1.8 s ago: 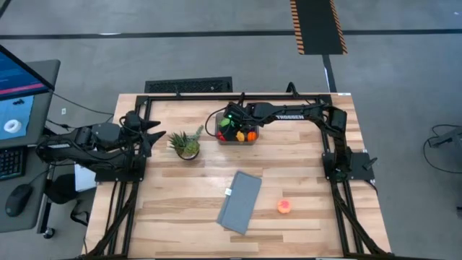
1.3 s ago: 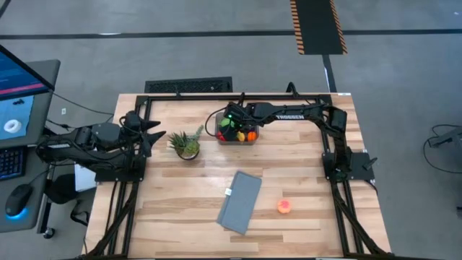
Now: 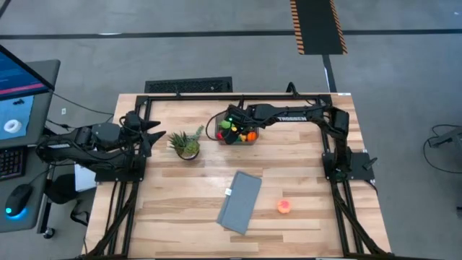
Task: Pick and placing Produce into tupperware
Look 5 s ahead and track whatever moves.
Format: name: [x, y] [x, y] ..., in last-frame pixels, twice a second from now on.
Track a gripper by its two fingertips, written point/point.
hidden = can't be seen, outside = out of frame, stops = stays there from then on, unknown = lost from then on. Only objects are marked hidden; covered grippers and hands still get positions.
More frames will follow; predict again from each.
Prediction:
robot's right gripper: [230, 135]/[241, 128] [235, 137]/[246, 129] [244, 136]/[255, 126] [259, 147]/[270, 135] [275, 170]/[287, 160] [285, 192]/[297, 186] [285, 206]/[298, 201] [278, 210]/[291, 206] [279, 206]/[293, 202] [274, 207]/[287, 204] [274, 207]/[287, 204]

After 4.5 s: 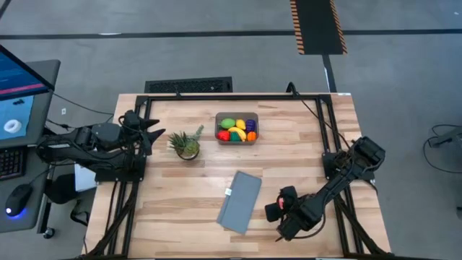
pink toy peach: [283, 204] [283, 204] [283, 204] [283, 203] [281, 195] [279, 186] [276, 178] [266, 160] [255, 143] [247, 126] [245, 118]
robot's right gripper: [274, 207]/[287, 204] [274, 207]/[287, 204] [276, 208]/[288, 205] [275, 207]/[287, 204] [271, 205]/[283, 201] [266, 197]/[278, 192] [266, 179]/[278, 175] [258, 162]/[269, 157] [245, 146]/[256, 140] [240, 131]/[251, 125] [239, 119]/[249, 114]

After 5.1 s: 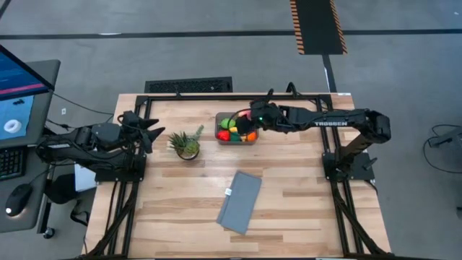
pink toy peach: [245, 116] [244, 116] [237, 122] [231, 124] [232, 123] [232, 123] [232, 123] [232, 124] stops
robot's right gripper: [239, 119]/[249, 114] [239, 119]/[249, 114] [232, 127]/[241, 122] [226, 129]/[235, 125] [225, 128]/[235, 123] [228, 126]/[238, 122] [227, 127]/[237, 122] [226, 128]/[236, 123] [226, 132]/[234, 127] stops

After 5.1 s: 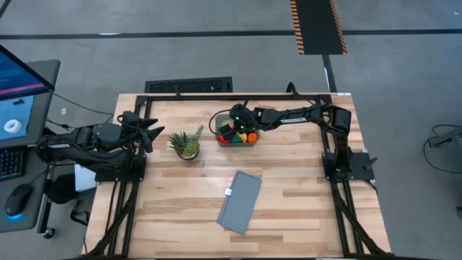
robot's left gripper: [159, 120]/[165, 127] [159, 120]/[165, 127] [159, 120]/[165, 127] [159, 121]/[165, 128] [159, 121]/[164, 127] [155, 122]/[162, 128] [152, 116]/[159, 122] [170, 121]/[174, 132] [174, 130]/[175, 141] [174, 132]/[175, 144] [174, 136]/[173, 149]
robot's right gripper: [223, 131]/[233, 126] [225, 128]/[235, 121] [230, 129]/[240, 120] [234, 138]/[242, 126] [237, 151]/[245, 137] [270, 151]/[279, 135] [296, 154]/[302, 140] [312, 152]/[310, 136] [316, 159]/[311, 142] [314, 167]/[307, 151] [303, 168]/[295, 154]

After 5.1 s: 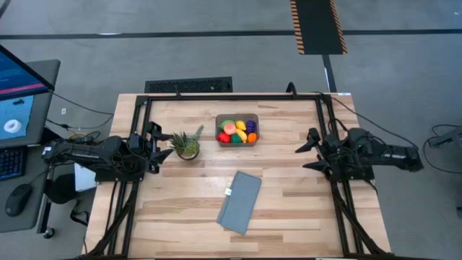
robot's left gripper: [174, 136]/[174, 149] [174, 129]/[176, 140] [173, 134]/[175, 145] [173, 140]/[173, 152] [180, 148]/[179, 159] [181, 153]/[179, 163] stops
robot's right gripper: [303, 167]/[295, 152] [297, 152]/[295, 137] [291, 158]/[289, 143] stops

